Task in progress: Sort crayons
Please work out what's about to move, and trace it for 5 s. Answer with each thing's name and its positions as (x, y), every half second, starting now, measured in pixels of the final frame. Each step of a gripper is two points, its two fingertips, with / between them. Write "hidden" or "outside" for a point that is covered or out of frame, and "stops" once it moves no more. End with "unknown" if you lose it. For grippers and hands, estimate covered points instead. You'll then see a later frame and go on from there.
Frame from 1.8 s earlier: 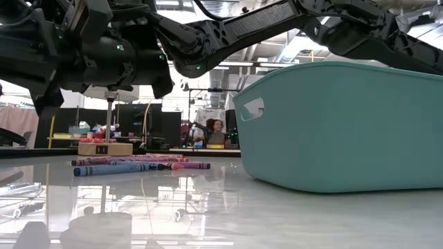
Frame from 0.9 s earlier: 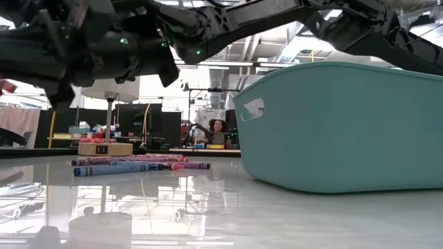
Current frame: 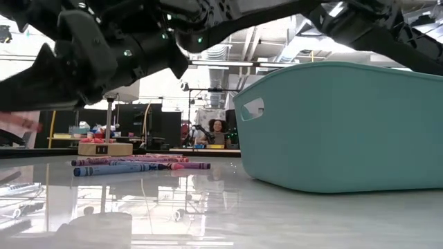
red crayon: (8, 118) (28, 124) hidden hidden hidden hidden hidden hidden hidden hidden hidden
robot's left gripper: (131, 83)/(138, 77) (129, 82)/(136, 78) (127, 53)/(134, 48) (123, 41)/(129, 35) (122, 46)/(129, 41) (123, 49)/(130, 43) (97, 76)/(103, 71) (77, 80)/(77, 80) outside outside outside

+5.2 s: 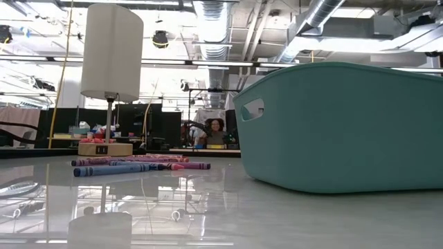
yellow basket: hidden hidden (8, 142) (8, 142) (8, 142) (7, 139) (5, 134) (4, 130) stops
robot's left gripper: outside outside outside outside (9, 53)/(9, 53) (63, 94)/(63, 94) (56, 116)/(56, 116) (19, 123)/(19, 123) (38, 61)/(38, 61) (52, 38)/(52, 38) (38, 52)/(38, 52)

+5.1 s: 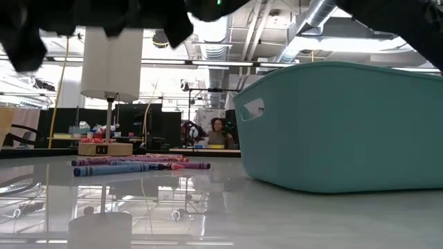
yellow basket: (3, 129) (3, 129) (3, 132) (12, 134) stops
robot's left gripper: (38, 52)/(38, 52) (46, 51)/(46, 51) (45, 52)/(45, 52) (49, 54)/(49, 54) (58, 52)/(58, 52) (69, 55)/(69, 55) (81, 67)/(82, 64) (78, 85)/(80, 78) stops
robot's right gripper: outside outside outside outside/(5, 114) (107, 53)/(105, 56) (150, 77)/(147, 78) (108, 99)/(105, 99) (106, 119)/(98, 116) (90, 160)/(84, 153) (100, 182)/(93, 175) (103, 179)/(101, 177)

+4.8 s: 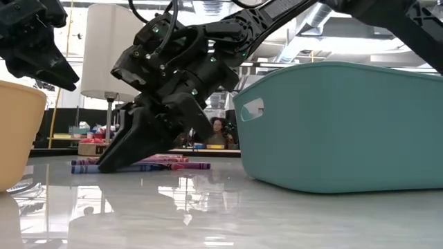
blue crayon: (116, 169) (113, 167) (173, 50) hidden hidden hidden hidden hidden hidden hidden hidden
robot's left gripper: (76, 87)/(78, 79) (76, 87)/(78, 79) (80, 82)/(83, 76) (100, 36)/(100, 36) (97, 13)/(97, 13) (89, 48)/(89, 48) (82, 72)/(82, 72) (79, 100)/(79, 100) (88, 91)/(88, 91) (84, 41)/(84, 41) (72, 30)/(72, 30)
robot's right gripper: (102, 181)/(98, 176) (96, 167)/(96, 166) (156, 52)/(156, 52) (263, 44)/(263, 44) (303, 95)/(303, 94) (313, 107)/(313, 107) (317, 122)/(317, 122) (327, 133)/(328, 132) (323, 134)/(328, 132) (318, 133)/(324, 132) (316, 133)/(321, 132)

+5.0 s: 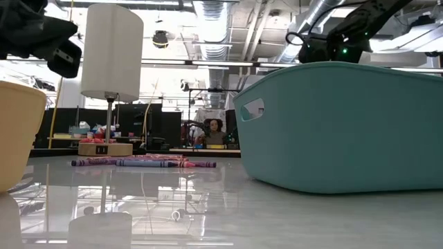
purple crayon: (188, 164) (188, 164) (188, 164) (188, 164) (188, 164) (192, 163) (192, 163) (202, 131) (267, 79) hidden hidden
robot's left gripper: (72, 30)/(72, 30) (77, 33)/(77, 33) (97, 48)/(97, 48) (98, 55)/(98, 55) (98, 59)/(98, 59) stops
robot's right gripper: (316, 133)/(321, 132) (257, 85)/(261, 89) (219, 83)/(223, 87) (179, 136)/(182, 135) (172, 149)/(175, 148) (191, 175)/(194, 172) (197, 175)/(197, 174) (199, 133)/(199, 133) (258, 81)/(258, 81) (329, 91)/(329, 91) (338, 132)/(336, 132)

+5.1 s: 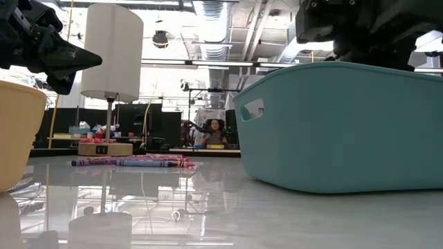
pinkish-red crayon: (163, 160) (163, 160) (163, 160) (163, 160) (164, 160) (165, 160) (157, 145) (148, 131) (118, 95) (64, 40) (45, 26)
robot's left gripper: (99, 60)/(99, 60) (99, 60)/(99, 60) (104, 54)/(103, 52) (104, 66)/(102, 59) (104, 67)/(102, 60) stops
robot's right gripper: (339, 138)/(336, 138) (329, 126)/(324, 126) (208, 62)/(208, 64) (171, 120)/(176, 119) (166, 151)/(172, 149) (173, 164)/(180, 162) (182, 168)/(182, 168) (172, 144)/(172, 144) (127, 102)/(128, 102) (77, 35)/(78, 35) outside

